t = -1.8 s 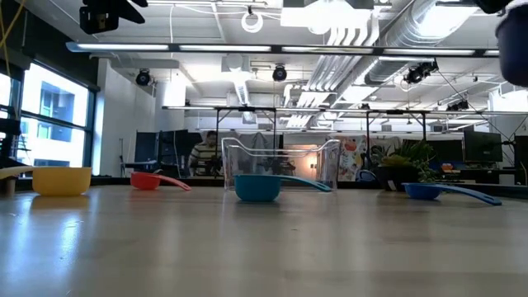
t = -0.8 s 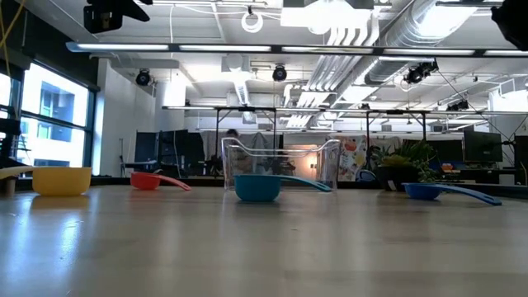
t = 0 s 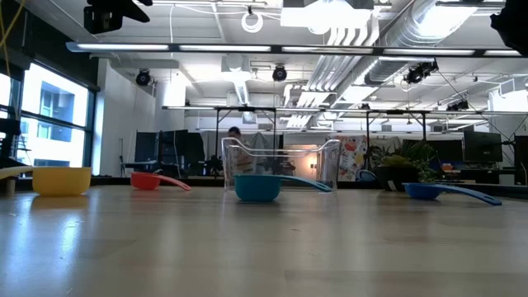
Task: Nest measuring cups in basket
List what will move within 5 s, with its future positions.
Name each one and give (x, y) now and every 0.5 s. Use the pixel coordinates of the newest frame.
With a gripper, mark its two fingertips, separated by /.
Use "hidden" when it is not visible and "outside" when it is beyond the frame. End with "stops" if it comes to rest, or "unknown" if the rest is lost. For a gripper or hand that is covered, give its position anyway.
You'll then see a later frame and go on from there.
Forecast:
robot's left gripper: (148, 20)/(150, 7) (148, 20)/(150, 7) (148, 20)/(150, 7) (148, 20)/(150, 7) (147, 20)/(149, 6) (114, 53)/(120, 44) (97, 95)/(106, 89) (76, 131)/(86, 130) (75, 162)/(85, 162) (73, 175)/(80, 177) (77, 180)/(78, 180)
robot's right gripper: outside outside outside outside outside (382, 32)/(387, 45) (340, 9)/(344, 20) (338, 5)/(340, 15) (342, 11)/(344, 21) stops

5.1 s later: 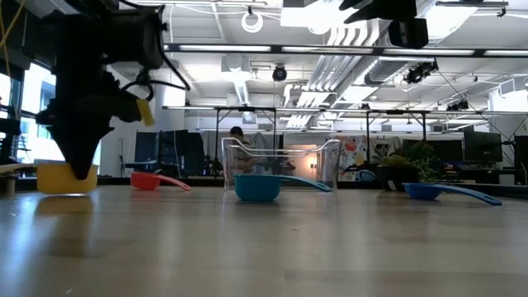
yellow measuring cup: (54, 177) (145, 106) (186, 17) (182, 13) (167, 40) (142, 127) (125, 170) (120, 180) (120, 188) stops
robot's left gripper: (82, 176)/(82, 176) (171, 94)/(171, 94) outside outside (182, 20)/(181, 19) (164, 119)/(162, 119) (125, 178)/(124, 178) (120, 184)/(105, 179) (110, 155)/(85, 135) (116, 135)/(98, 130) (124, 151)/(114, 151)
robot's right gripper: (343, 10)/(345, 21) outside/(357, 9) outside outside outside outside outside outside outside stops

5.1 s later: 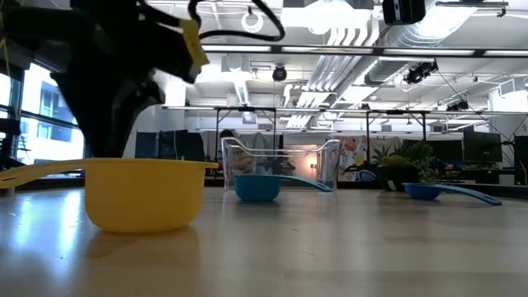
yellow measuring cup: (120, 191) (120, 191) (123, 191) (127, 192) (132, 193) stops
robot's left gripper: (112, 162)/(101, 162) (95, 172)/(79, 172) (63, 188)/(43, 187) (49, 179)/(26, 166) (83, 119)/(68, 92) (147, 2)/outside outside outside outside stops
robot's right gripper: outside outside outside outside outside outside outside outside (222, 54)/(235, 67) (204, 107)/(228, 125) (189, 145)/(216, 162)

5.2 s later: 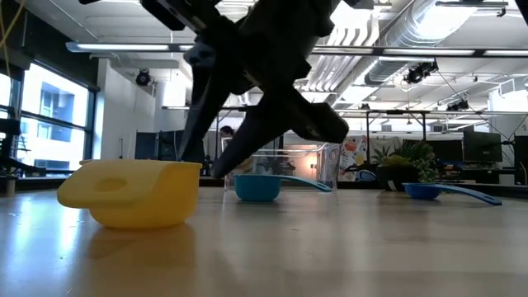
yellow measuring cup: (132, 193) (153, 146) (174, 98) (195, 51) (291, 16) (399, 8) (491, 35) (523, 70) (526, 101) hidden hidden
robot's left gripper: outside outside outside outside outside outside outside outside outside (126, 0)/outside (127, 0)/outside
robot's right gripper: (188, 157)/(215, 174) (190, 175)/(203, 182) (196, 166)/(197, 167) (232, 77)/(232, 77) (327, 25)/(327, 25) (418, 10)/(418, 10) outside outside outside outside outside

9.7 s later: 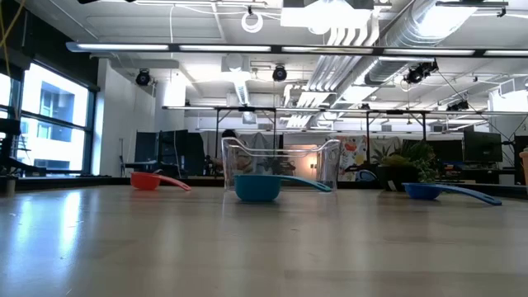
robot's left gripper: outside outside (136, 1)/outside (152, 21)/(156, 12) (157, 32)/(164, 24) (160, 40)/(168, 33) stops
robot's right gripper: outside outside (453, 55)/(470, 65) (368, 77)/(379, 84) (295, 59)/(303, 69) (269, 45)/(275, 56) (270, 101)/(278, 109) (273, 152)/(282, 157) (271, 166)/(280, 172) (272, 182)/(278, 185) (275, 179)/(276, 179)

